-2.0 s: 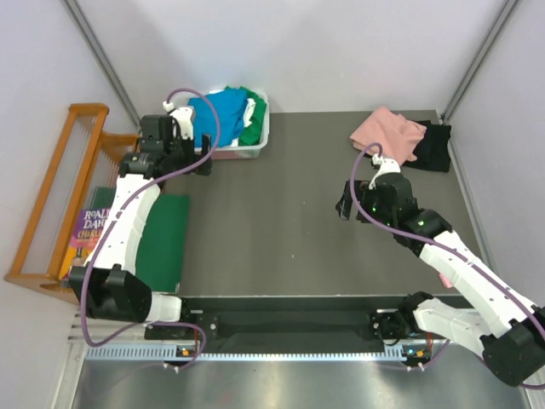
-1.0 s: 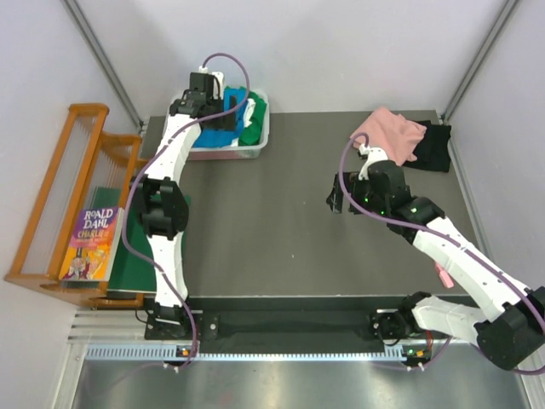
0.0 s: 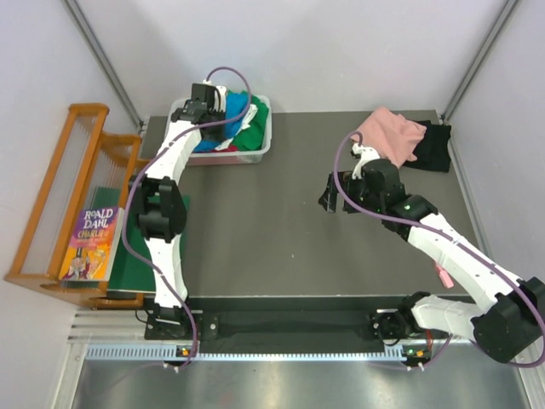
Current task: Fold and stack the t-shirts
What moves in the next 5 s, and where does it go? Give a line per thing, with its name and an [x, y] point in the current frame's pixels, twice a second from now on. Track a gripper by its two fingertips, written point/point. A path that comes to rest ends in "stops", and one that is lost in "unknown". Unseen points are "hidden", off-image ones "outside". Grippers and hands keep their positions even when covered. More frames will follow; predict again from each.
blue t-shirt: [220, 122] [221, 127] [222, 130] [241, 133] [271, 137] [256, 135] [238, 104] [272, 124] [279, 182] [276, 247] [283, 263]
white t-shirt: [238, 127] [239, 133] [241, 136] [251, 146] [265, 161] [255, 168] [245, 162] [248, 168] stops
robot's left gripper: [221, 139]/[223, 140] [215, 134]/[239, 138] [221, 143]/[241, 146] [227, 141]/[228, 141] [247, 117]/[249, 118] [231, 123]/[233, 123] [211, 96]/[213, 96] [179, 82]/[181, 82] [277, 142]/[279, 144] [276, 231]/[277, 233] [255, 192]/[275, 210]
robot's right gripper: [320, 200]/[347, 197] [321, 200]/[348, 197] [321, 201]/[348, 198] [321, 202]/[348, 199] [323, 200]/[350, 197] [326, 203]/[353, 200] [327, 204]/[355, 201] [322, 209]/[348, 206] [325, 206]/[352, 204] [336, 196]/[364, 196] [333, 193]/[362, 195]

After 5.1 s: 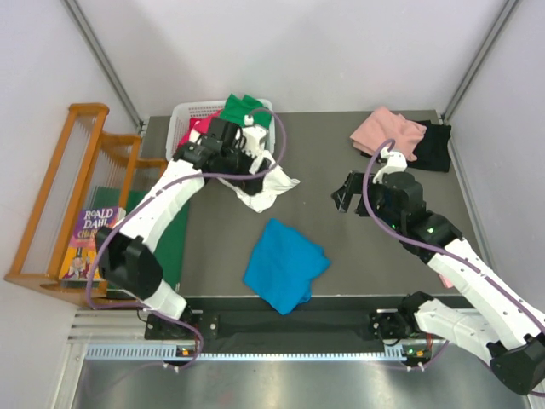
white t-shirt: [247, 166] [247, 166] [245, 159] [228, 112] [213, 136] [206, 136] stops
robot's left gripper: [240, 176]/[263, 191] [228, 163]/[252, 175] [231, 161]/[231, 161] [182, 72]/[182, 72] [184, 105]/[211, 109] [214, 158]/[239, 172] [234, 222]/[250, 244] [253, 226]/[268, 249] [271, 239]/[286, 262] [291, 262]/[302, 288] [295, 264]/[306, 285]
robot's right gripper: [333, 193]/[362, 195] [332, 195]/[360, 195] [331, 194]/[359, 194] [328, 199]/[355, 198] [327, 200]/[354, 198] [319, 217]/[344, 215] [320, 261]/[343, 260] [316, 264]/[337, 264] [314, 259]/[336, 260] [380, 194]/[408, 209] [379, 203]/[408, 218]

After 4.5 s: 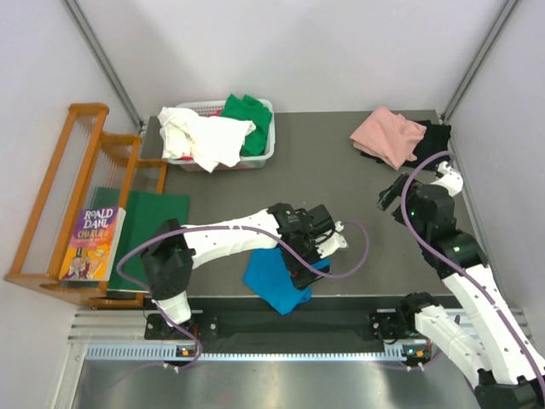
blue t-shirt: [284, 266] [288, 259] [292, 251] [277, 249] [271, 254] [272, 253] [283, 246] [304, 225] [307, 240] stops
robot's left gripper: [291, 262]/[302, 289] [297, 266]/[304, 282] [297, 241]/[297, 241] [243, 224]/[243, 225] [241, 230]/[241, 230] [240, 234]/[240, 234] [241, 230]/[242, 230] [253, 222]/[254, 223] [236, 216]/[256, 228] [288, 240]/[302, 259] [308, 236]/[324, 254]
robot's right gripper: [383, 193]/[411, 209] [379, 203]/[407, 217] [369, 208]/[397, 220] [345, 227]/[371, 234] [307, 263]/[329, 264] [301, 251]/[306, 251] [323, 228]/[323, 228] [355, 206]/[355, 206] [361, 225]/[361, 225] [357, 232]/[357, 232] [354, 230]/[354, 230]

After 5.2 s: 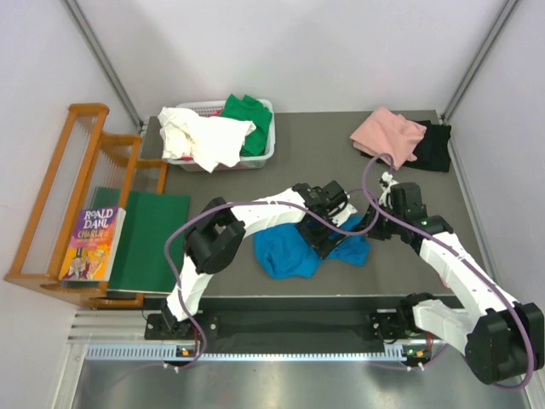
blue t-shirt: [307, 241] [307, 241] [307, 241] [307, 241] [307, 241] [307, 241] [305, 241] [303, 241] [298, 237] [295, 234] [290, 233]
robot's left gripper: [308, 241]/[324, 258] [300, 238]/[306, 244] [247, 177]/[255, 181] [278, 224]/[293, 237] [309, 230]/[323, 242] [313, 229]/[327, 241] [301, 234]/[312, 244] [302, 234]/[302, 234] [294, 224]/[294, 224] [281, 215]/[281, 215] [250, 213]/[250, 213]

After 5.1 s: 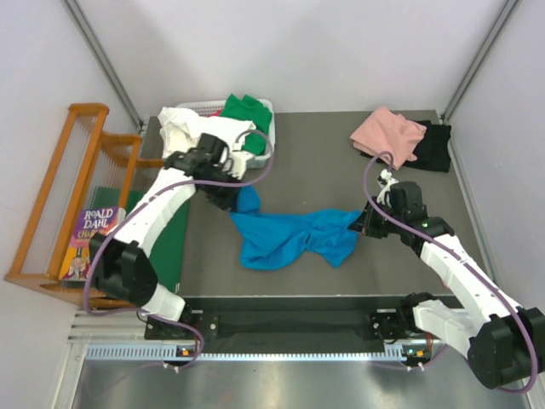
blue t-shirt: [289, 233] [292, 221] [304, 184] [301, 190] [291, 226] [291, 247] [295, 253] [295, 255] stops
robot's left gripper: [237, 212]/[237, 212] [215, 193]/[215, 193] [216, 134]/[216, 134] [212, 154]/[212, 154] [208, 197]/[208, 197] [216, 196]/[216, 196] [217, 194]/[217, 194] [214, 197]/[214, 197] [213, 205]/[213, 205] stops
robot's right gripper: [351, 227]/[351, 227] [355, 210]/[355, 210] [385, 149]/[385, 149] [387, 180]/[387, 180] [373, 263]/[373, 263] [364, 285]/[365, 285] [361, 275]/[372, 278] [359, 246]/[368, 248] [364, 244]/[374, 248] [361, 260]/[370, 262] [363, 265]/[364, 266]

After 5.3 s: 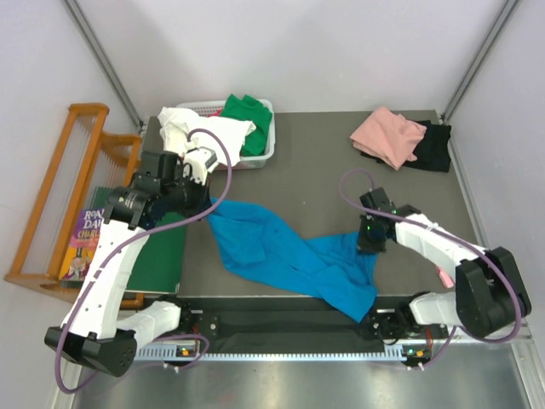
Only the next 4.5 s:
blue t-shirt: [295, 257] [301, 229] [297, 222] [295, 223] [295, 223] [295, 223] [295, 223] [289, 224] [275, 232] [275, 233]
robot's left gripper: [213, 209]/[213, 209] [213, 209]/[213, 209] [203, 209]/[223, 218] [211, 221]/[233, 230] [234, 229]/[252, 239] [245, 229]/[262, 238] [251, 235]/[251, 235] [236, 222]/[236, 222] [219, 237]/[222, 240] [219, 239]/[222, 242]
robot's right gripper: [360, 252]/[360, 252] [364, 176]/[364, 176] [352, 187]/[378, 196] [353, 210]/[376, 218] [356, 211]/[364, 214] [355, 211]/[367, 215] [354, 214]/[364, 217] [358, 215]/[358, 215] [361, 219]/[361, 219] [346, 215]/[357, 217]

